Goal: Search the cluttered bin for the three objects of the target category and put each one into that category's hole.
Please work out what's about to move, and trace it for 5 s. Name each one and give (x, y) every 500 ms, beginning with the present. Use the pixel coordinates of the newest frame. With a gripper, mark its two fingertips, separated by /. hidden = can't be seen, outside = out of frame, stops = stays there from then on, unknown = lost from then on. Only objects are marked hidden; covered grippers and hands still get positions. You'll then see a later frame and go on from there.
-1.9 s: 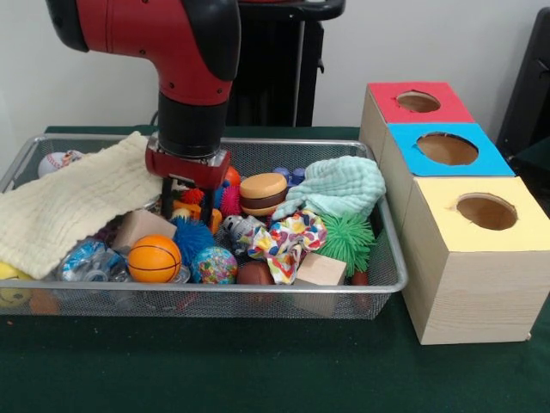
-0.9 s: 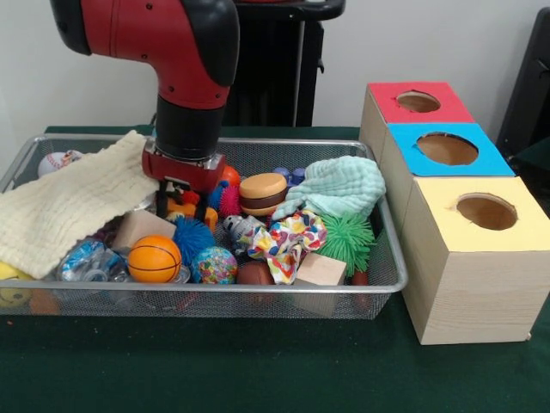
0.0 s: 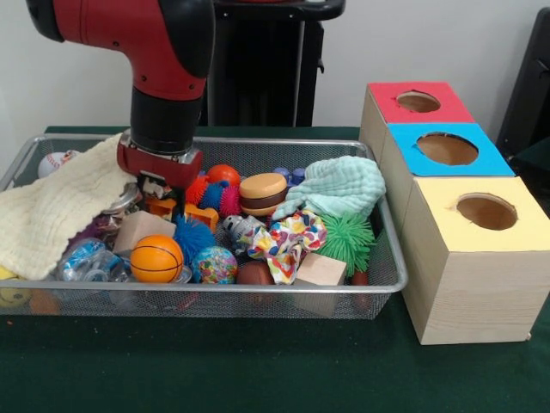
yellow plush duck: (169, 220) (169, 220) (169, 220) (170, 220) (178, 220) (179, 220) (183, 218) (176, 219) stops
cream cloth: (61, 205) (61, 205) (61, 205) (60, 206) (60, 206) (60, 206) (63, 206) (71, 204) stops
polka-dot cloth: (153, 164) (153, 166) (153, 167) (153, 169) hidden hidden hidden (162, 158) stops
gripper: (165, 224)/(136, 216) (168, 232)/(140, 224) (168, 232)/(141, 225) (169, 237)/(143, 230) (167, 238)/(144, 232) (156, 237)/(156, 237) (157, 234)/(157, 234) (177, 226)/(177, 226) (201, 217)/(201, 217) (225, 210)/(223, 209) (241, 207)/(211, 201)

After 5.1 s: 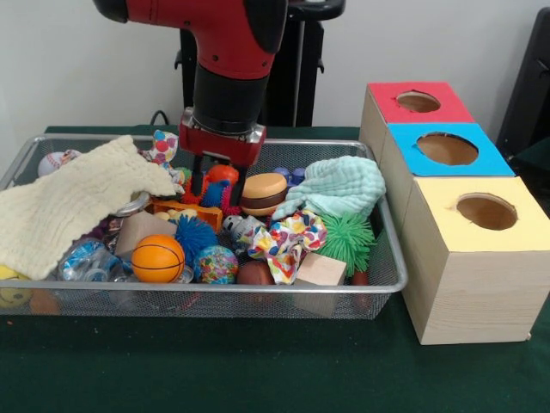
yellow plush duck: (175, 219) (175, 219) (176, 218) (176, 217) (173, 214) (168, 212) (162, 211) (167, 205) (187, 179) (223, 147) (242, 120)
polka-dot cloth: (162, 158) (162, 158) (162, 158) (159, 157) (156, 155) (152, 155) (145, 154) (150, 153) (154, 153) stops
gripper: (230, 204)/(200, 198) (202, 210)/(172, 202) (196, 227)/(168, 220) (191, 227)/(163, 220) (186, 223)/(159, 215) (176, 226)/(157, 220) (156, 224)/(156, 224) (165, 215)/(165, 215) (177, 186)/(177, 186) (219, 155)/(219, 155) (238, 127)/(238, 127)

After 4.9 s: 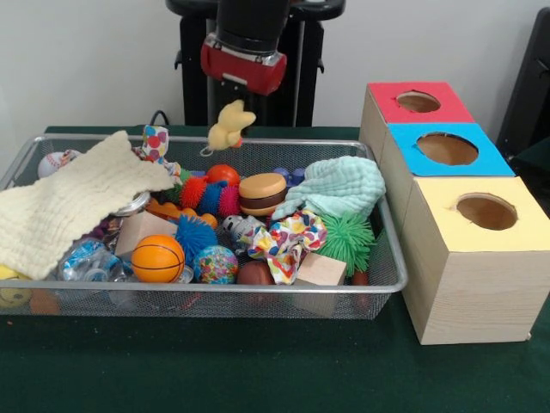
yellow plush duck: (229, 126) (293, 97) (346, 70) (374, 53) (393, 45) (401, 48) (404, 65) (409, 66) (410, 65) (407, 39) (408, 22)
gripper: (231, 132)/(231, 132) (289, 103)/(289, 103) (346, 74)/(346, 74) (370, 58)/(370, 58) (394, 49)/(394, 49) (401, 53)/(401, 53) (405, 71)/(405, 71) (411, 72)/(411, 72) (411, 73)/(411, 73) (406, 44)/(406, 44) (407, 25)/(407, 25)

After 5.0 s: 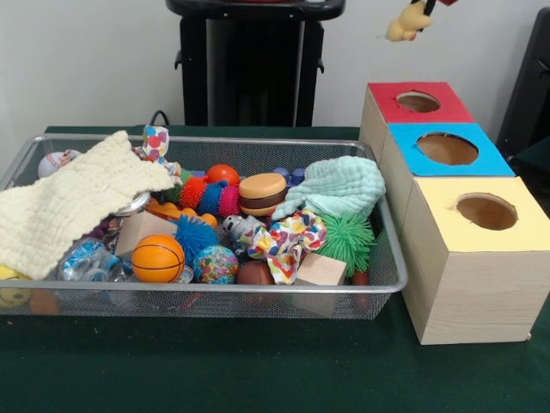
yellow plush duck: (408, 22) (409, 39) (413, 47) (412, 64) (413, 82) (413, 90) (420, 93) (432, 90) (436, 83) (434, 84) (429, 93)
gripper: (408, 26)/(408, 26) (409, 43)/(409, 43) (414, 53)/(414, 53) (413, 73)/(413, 73) (414, 88)/(414, 88) (412, 95)/(412, 95) (423, 100)/(423, 100) (434, 96)/(434, 96) (439, 86)/(439, 86) (435, 89)/(435, 89) (425, 90)/(425, 90)

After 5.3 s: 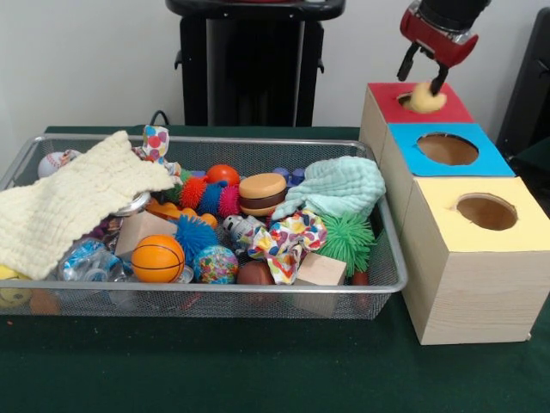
polka-dot cloth: (156, 152) (156, 152) (156, 152) (156, 152) (156, 152) (156, 152) (156, 152) (156, 152) (155, 153) (146, 159) (133, 167)
gripper: (416, 91)/(410, 87) (416, 94)/(396, 79) (405, 90)/(385, 75) (367, 92)/(346, 76) (292, 124)/(271, 109) (263, 147)/(242, 132) (250, 150)/(227, 136) (217, 154)/(194, 139) (189, 151)/(167, 135) (157, 156)/(135, 140) (135, 168)/(112, 152)

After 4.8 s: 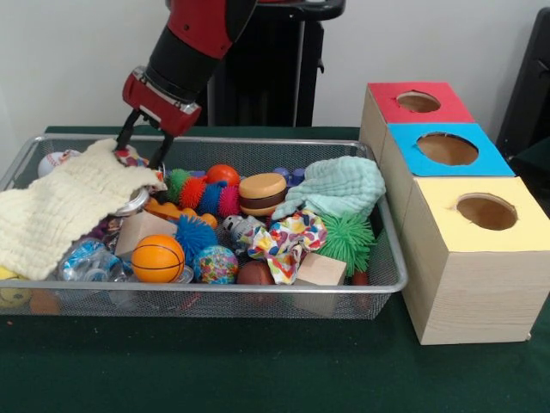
cream cloth: (66, 206) (66, 204) (70, 201) (72, 202) (72, 202) (72, 202) (72, 198) (65, 200) (63, 200) (79, 188) (114, 178)
polka-dot cloth: (137, 166) (136, 163) (149, 153) (152, 153) (152, 153) (152, 155) (151, 157) (142, 168) (138, 167) (161, 130) (218, 112)
gripper: (141, 165)/(118, 149) (129, 165)/(106, 149) (127, 152)/(104, 134) (124, 148)/(103, 131) (147, 169)/(123, 154) (154, 187)/(128, 174) (162, 185)/(137, 173) (142, 194)/(122, 183) (126, 188)/(126, 188) (146, 153)/(146, 153) (201, 127)/(201, 127)

